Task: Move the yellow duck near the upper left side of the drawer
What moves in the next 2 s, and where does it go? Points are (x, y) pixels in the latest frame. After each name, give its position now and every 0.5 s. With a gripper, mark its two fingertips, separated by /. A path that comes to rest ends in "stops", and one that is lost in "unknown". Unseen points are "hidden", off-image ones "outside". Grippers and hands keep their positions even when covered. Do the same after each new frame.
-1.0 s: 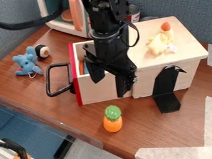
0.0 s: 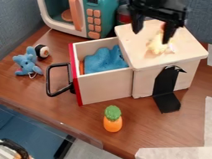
yellow plush duck: (161, 40) (161, 40) (158, 37) (129, 22) (82, 21)
black robot gripper: (136, 33)/(165, 43) (145, 44)/(170, 53) (145, 46)/(159, 50) (116, 33)/(124, 35) (71, 31)/(79, 33)

